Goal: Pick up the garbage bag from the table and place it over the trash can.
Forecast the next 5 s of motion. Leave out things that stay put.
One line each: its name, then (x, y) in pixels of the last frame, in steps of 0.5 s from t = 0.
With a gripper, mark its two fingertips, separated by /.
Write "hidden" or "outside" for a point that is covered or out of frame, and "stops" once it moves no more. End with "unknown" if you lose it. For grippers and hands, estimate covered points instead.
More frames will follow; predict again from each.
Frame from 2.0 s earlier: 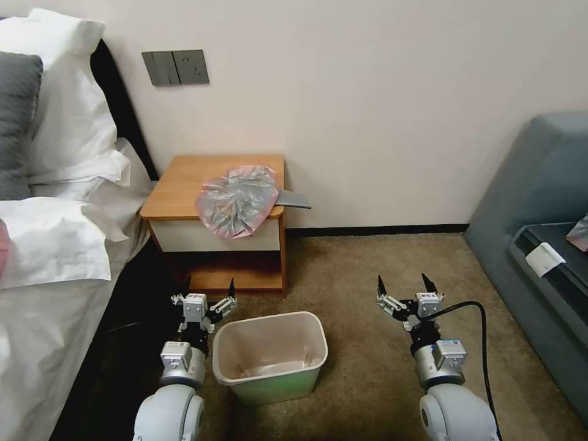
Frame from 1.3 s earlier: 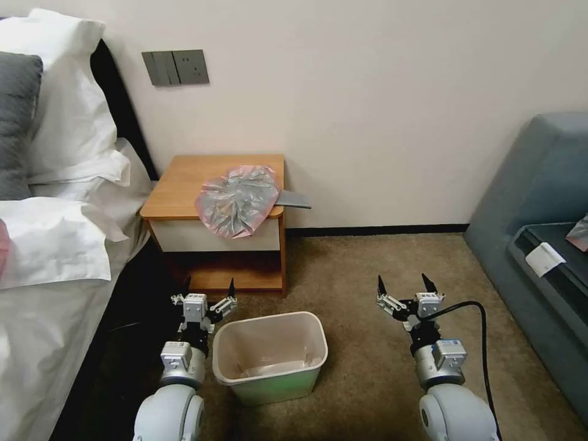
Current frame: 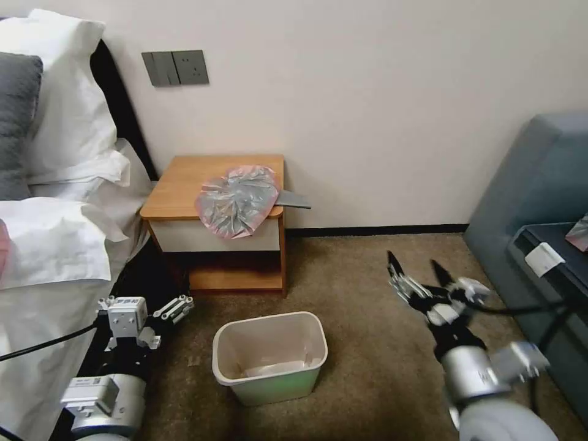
gray garbage bag with pink edge: (242, 201) (242, 201) (242, 201) (242, 201) (234, 213) (233, 252) (241, 331) (235, 366) (236, 372) (246, 362) (244, 363)
robot's left gripper: (129, 271)/(187, 271) (124, 272)/(183, 271) (123, 273)/(182, 272) (121, 274)/(181, 273) (122, 275)/(181, 274) (119, 274)/(179, 273) (116, 269)/(177, 268) (114, 267)/(174, 266) (115, 268)/(174, 266) (149, 291)/(203, 289) (215, 321)/(259, 324)
robot's right gripper: (446, 266)/(399, 259) (344, 240)/(336, 212) (308, 226)/(305, 196) (301, 209)/(299, 190) (297, 202)/(296, 198) (290, 239)/(290, 239) (295, 296)/(295, 296) (300, 332)/(292, 328) (325, 338)/(295, 323) (341, 324)/(306, 304) (353, 322)/(318, 300)

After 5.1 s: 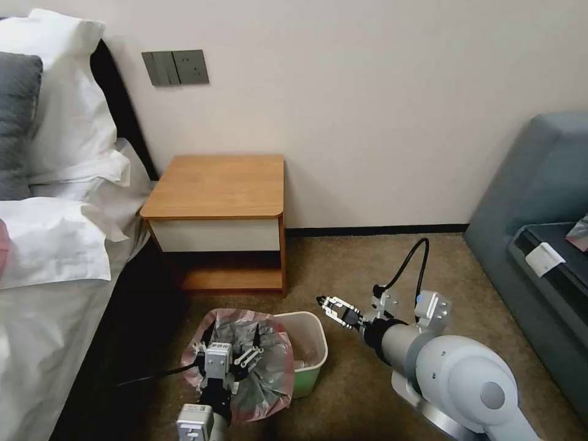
gray garbage bag with pink edge: (243, 363) (243, 363) (244, 363) (249, 361) (249, 358) (240, 340) (227, 314) (229, 308) (226, 306) stops
cream plastic trash can: (270, 356) (270, 356) (270, 356) (271, 356) (271, 351) (265, 328) (254, 296) (258, 289) (257, 287) (251, 286) (245, 285)
robot's left gripper: (215, 324)/(257, 326) (201, 348)/(223, 345) (204, 348)/(225, 344) (214, 344)/(233, 341) (225, 345)/(231, 344) (210, 306)/(213, 305) (196, 282)/(199, 281) (197, 272)/(200, 271) (196, 270)/(200, 269) (192, 271)/(196, 271) (188, 281)/(191, 280)
robot's right gripper: (354, 322)/(319, 300) (353, 323)/(318, 302) (354, 326)/(320, 305) (356, 330)/(321, 309) (357, 330)/(323, 308) (317, 301)/(279, 300) (284, 286)/(245, 291) (271, 287)/(240, 284) (258, 285)/(245, 283) (253, 281)/(253, 281) (259, 245)/(259, 245)

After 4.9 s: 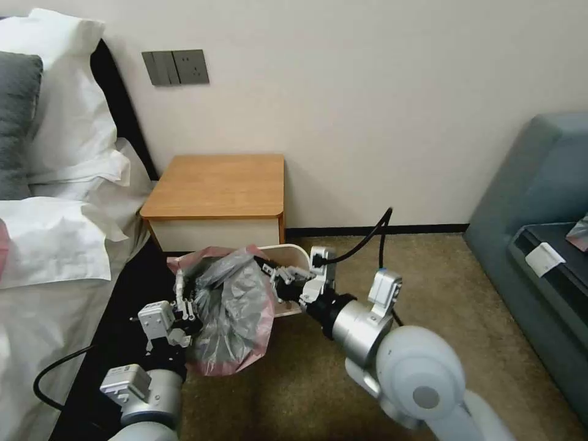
gray garbage bag with pink edge: (225, 309) (230, 280) (233, 268) (233, 265) (229, 257) (229, 255) (232, 255) (233, 256) (234, 255) stops
cream plastic trash can: (245, 286) (243, 280) (237, 275) (230, 270) (229, 263) (229, 262) (232, 261) (234, 261) (235, 259) (235, 256) (235, 253)
robot's left gripper: (187, 280)/(190, 279) (190, 279)/(193, 278) (174, 272)/(177, 271) (168, 264)/(171, 263) (169, 262)/(172, 261) (172, 264)/(174, 263) (176, 264)/(178, 262) (177, 265)/(179, 263) (178, 265)/(181, 263) (176, 263)/(178, 261) (178, 260)/(180, 258)
robot's right gripper: (257, 259)/(257, 259) (265, 211)/(265, 211) (292, 204)/(292, 204) (296, 231)/(296, 231) (315, 234)/(299, 231) (318, 235)/(308, 206) (299, 228)/(292, 202) (293, 217)/(291, 209) (293, 213)/(293, 213) (302, 223)/(302, 223) (306, 234)/(306, 234)

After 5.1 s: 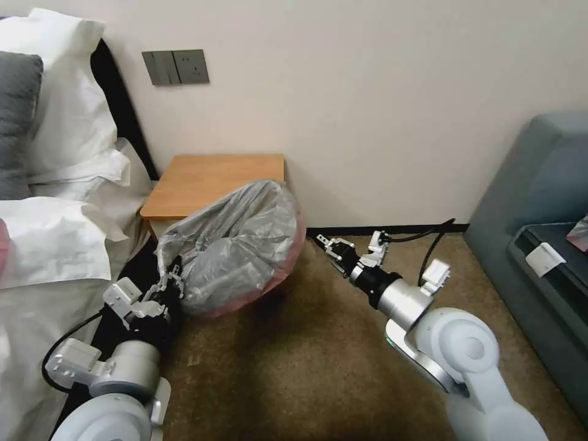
gray garbage bag with pink edge: (234, 250) (234, 249) (234, 249) (236, 249) (237, 249) (238, 249) (240, 250) (231, 246) (229, 258) (232, 272) (235, 278)
cream plastic trash can: (235, 253) (236, 251) (237, 251) (239, 251) (240, 251) (242, 251) (245, 251) (233, 247) (230, 259) (232, 273) (236, 278)
robot's left gripper: (177, 259)/(178, 257) (178, 261)/(180, 259) (181, 262)/(182, 260) (183, 263)/(185, 261) (183, 262)/(185, 260) (186, 260)/(188, 258) (190, 262)/(191, 260) (173, 254)/(174, 252) (169, 254)/(172, 253) (174, 259)/(177, 258) (179, 259)/(183, 259)
robot's right gripper: (309, 233)/(309, 232) (314, 228)/(319, 210) (301, 232)/(314, 195) (295, 216)/(299, 200) (296, 211)/(296, 211) (303, 213)/(303, 213) (307, 224)/(307, 224) (307, 244)/(303, 236) (345, 198)/(318, 204) (222, 246)/(210, 270) (212, 272)/(212, 273)

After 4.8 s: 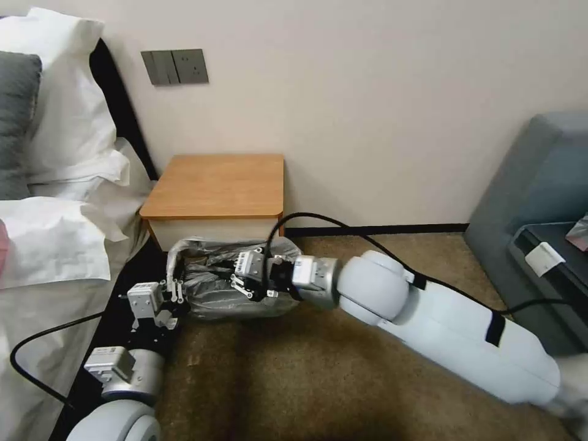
gray garbage bag with pink edge: (234, 277) (236, 278) (243, 276) (248, 279) (240, 282) (259, 310) (277, 337) (286, 353) stops
cream plastic trash can: (235, 277) (237, 278) (244, 277) (249, 280) (241, 283) (259, 311) (277, 340) (285, 356) stops
robot's left gripper: (178, 259)/(182, 258) (180, 259)/(183, 259) (185, 254)/(189, 254) (192, 258)/(196, 258) (184, 269)/(187, 268) (220, 310)/(223, 310) (238, 335)/(241, 334) (232, 342)/(247, 338) (212, 334)/(248, 328) (176, 296)/(223, 293) (146, 322)/(200, 318)
robot's right gripper: (213, 268)/(212, 273) (215, 269)/(215, 269) (226, 272)/(226, 272) (230, 272)/(230, 272) (230, 260)/(230, 260) (305, 237)/(287, 251) (366, 249)/(318, 266) (368, 245)/(319, 260) (368, 251)/(320, 263) (415, 285)/(369, 291) (444, 306)/(393, 309)

